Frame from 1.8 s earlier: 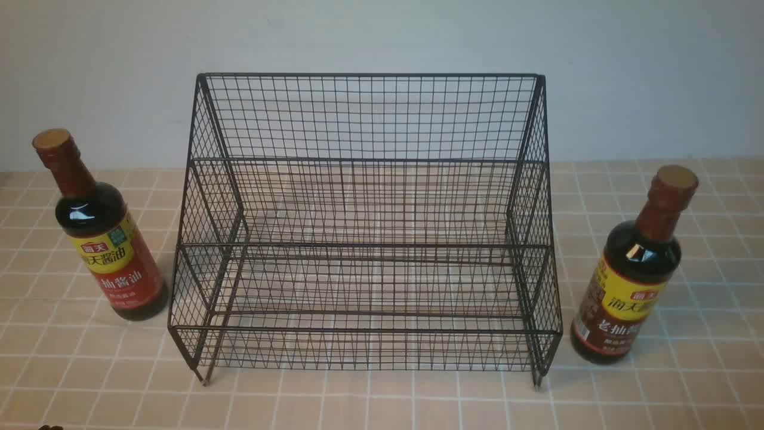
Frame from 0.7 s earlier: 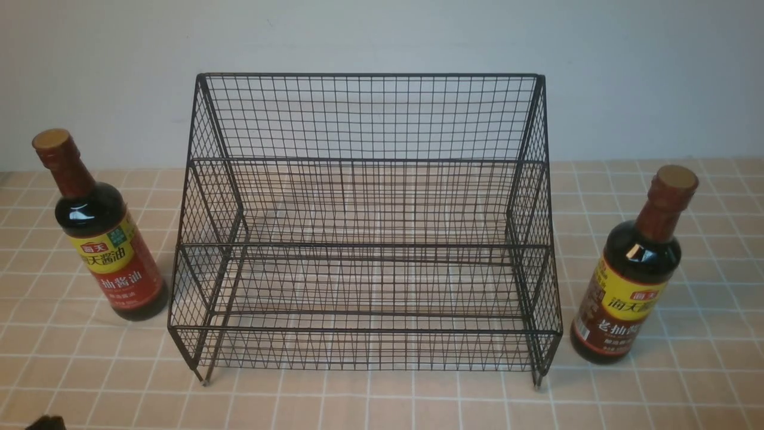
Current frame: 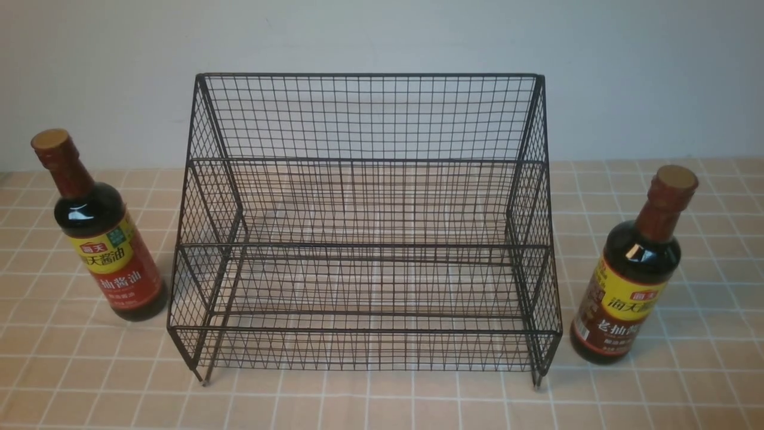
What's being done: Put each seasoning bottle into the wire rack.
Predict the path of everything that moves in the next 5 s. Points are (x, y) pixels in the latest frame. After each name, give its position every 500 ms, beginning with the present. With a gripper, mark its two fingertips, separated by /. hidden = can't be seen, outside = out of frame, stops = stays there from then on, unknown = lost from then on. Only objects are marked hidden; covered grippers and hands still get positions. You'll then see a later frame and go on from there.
soy sauce bottle with red label: (103, 232) (103, 232) (103, 232) (102, 232) (101, 233) (102, 231) (86, 232) (20, 147) (111, 149) (195, 148) (229, 141)
left gripper: outside outside (10, 177)/(65, 215) (50, 145)/(94, 180) (88, 161)/(114, 190) (88, 150)/(122, 183) (77, 145)/(110, 182) outside (80, 13)/(93, 41) (183, 29)/(201, 53) (230, 36)/(253, 58)

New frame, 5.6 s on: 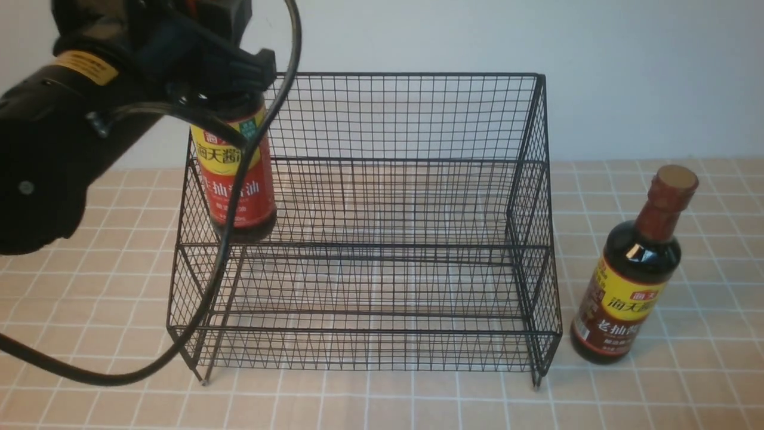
soy sauce bottle with red label: (229, 129) (257, 167) (284, 207) (290, 209) stops
left gripper: (241, 36)/(271, 59) (275, 72)/(292, 117) (295, 113)/(313, 150) (274, 87)/(302, 108) (217, 108)/(245, 121) (137, 160)/(159, 172) (57, 213)/(73, 223) (48, 354)/(62, 359) (55, 426)/(68, 428) stops

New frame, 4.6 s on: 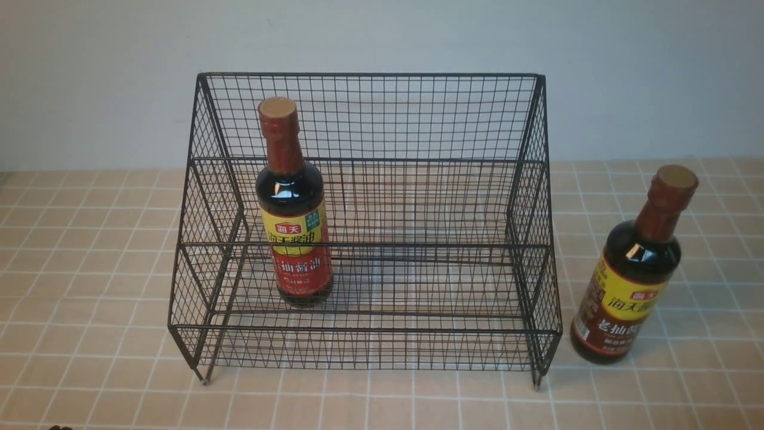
soy sauce bottle with brown label: (633, 271) (633, 271) (633, 271) (633, 271) (633, 271) (633, 271) (671, 228) (710, 116) (563, 111) (487, 124) (486, 122)
right gripper: outside outside outside outside (673, 149)/(737, 136) (632, 195)/(678, 180) (652, 166)/(687, 154) (704, 7)/(734, 0) (536, 0)/(561, 0) (457, 25)/(482, 17) (457, 24)/(482, 16)

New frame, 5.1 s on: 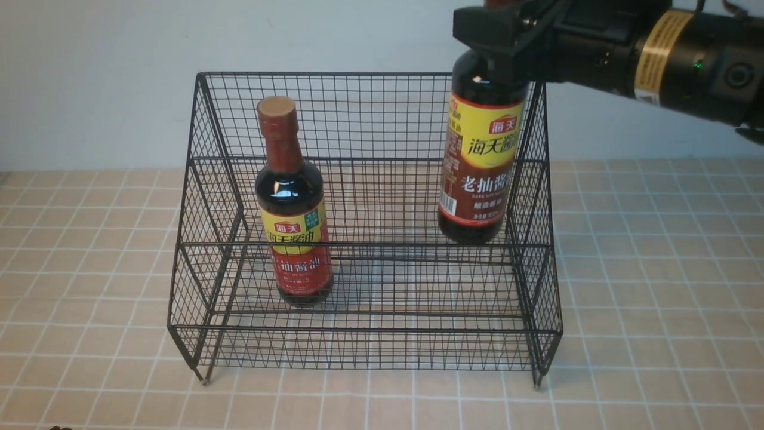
soy sauce bottle with brown label: (486, 122) (478, 176) (478, 202) (480, 210) (465, 218) stops
right gripper: (457, 24)/(482, 16) (451, 108)/(475, 91) (450, 132)/(475, 113) (452, 128)/(477, 108) (500, 10)/(532, 9) outside outside (670, 86)/(674, 74) (700, 80)/(703, 68) outside outside

